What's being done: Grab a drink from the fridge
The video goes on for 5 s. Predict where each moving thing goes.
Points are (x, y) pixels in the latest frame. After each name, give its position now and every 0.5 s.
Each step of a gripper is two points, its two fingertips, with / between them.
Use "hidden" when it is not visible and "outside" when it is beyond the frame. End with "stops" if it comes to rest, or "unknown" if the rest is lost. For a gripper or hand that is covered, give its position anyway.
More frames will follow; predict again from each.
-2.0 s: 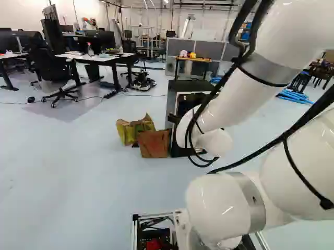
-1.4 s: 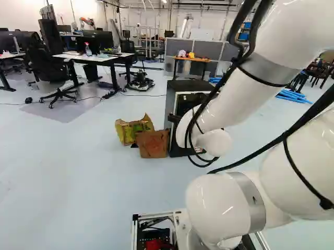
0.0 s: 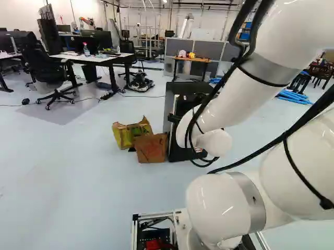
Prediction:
black mini fridge door: (193, 127) (193, 130) (194, 132) (195, 134) (195, 136) stops
robot's right gripper: (171, 113)/(194, 113) (171, 113)/(194, 113) (171, 113)/(194, 113) (171, 113)/(194, 113) (171, 113)/(194, 113) (171, 113)/(194, 113) (171, 113)/(194, 113) (170, 113)/(193, 113) (169, 111)/(191, 112) (166, 108)/(188, 111) (165, 108)/(186, 113)

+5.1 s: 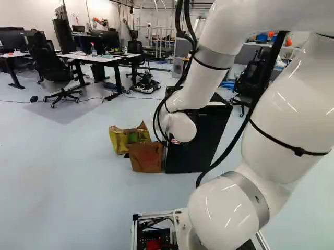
robot's right gripper: (165, 109)/(186, 113) (165, 111)/(186, 117) (167, 112)/(187, 117) (167, 111)/(186, 117) (166, 111)/(185, 116) (167, 110)/(185, 116) (168, 109)/(186, 115) (169, 108)/(186, 115) (170, 107)/(188, 114) stops

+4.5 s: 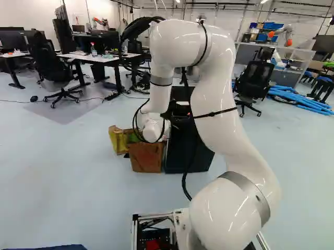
black mini fridge door: (194, 137) (194, 137) (194, 137) (194, 139) (195, 141) (196, 144) (197, 146) (198, 148) (200, 151) (202, 154) (203, 155)
robot's right gripper: (171, 107)/(188, 114) (172, 106)/(189, 113) (173, 106)/(191, 113) (174, 106)/(192, 113) (175, 107)/(194, 115) (178, 110)/(197, 117) (181, 113)/(201, 120) (185, 116)/(206, 124) (189, 120)/(211, 128) (194, 124)/(217, 132) (196, 126)/(220, 135)

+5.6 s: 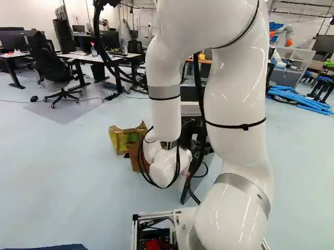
black mini fridge door: (205, 157) (205, 157) (207, 158) (210, 159) (214, 160) (220, 161) (226, 161) (231, 161) (236, 161) (242, 160) (247, 158)
robot's right gripper: (196, 128)/(221, 137) (199, 129)/(224, 139) (202, 132)/(227, 143) (213, 134)/(236, 150) (222, 138)/(244, 158) (229, 141)/(247, 165) (237, 139)/(249, 163) (243, 139)/(249, 163) (251, 141)/(252, 164) (259, 141)/(254, 162) (265, 140)/(257, 160)

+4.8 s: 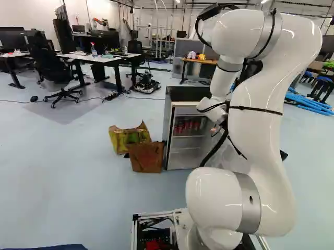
black mini fridge door: (245, 159) (249, 157) (251, 155) (253, 153) stops
robot's right gripper: (263, 140)/(256, 161) (267, 140)/(258, 159) (271, 137)/(262, 155) (276, 131)/(268, 150) (276, 128)/(271, 147) (271, 123)/(274, 144) (262, 119)/(273, 139) (253, 116)/(270, 135) (242, 115)/(262, 131) (231, 115)/(253, 128) (219, 115)/(243, 124)

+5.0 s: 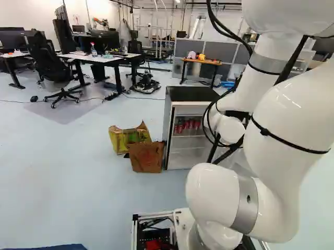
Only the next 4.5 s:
robot's right gripper: (219, 115)/(243, 124) (208, 115)/(231, 120) (203, 117)/(225, 120) (202, 120)/(224, 123) (201, 125)/(222, 128) (199, 128)/(219, 131) (195, 131)/(214, 133) (191, 134)/(210, 135) (189, 137)/(207, 137) (187, 137)/(204, 136)

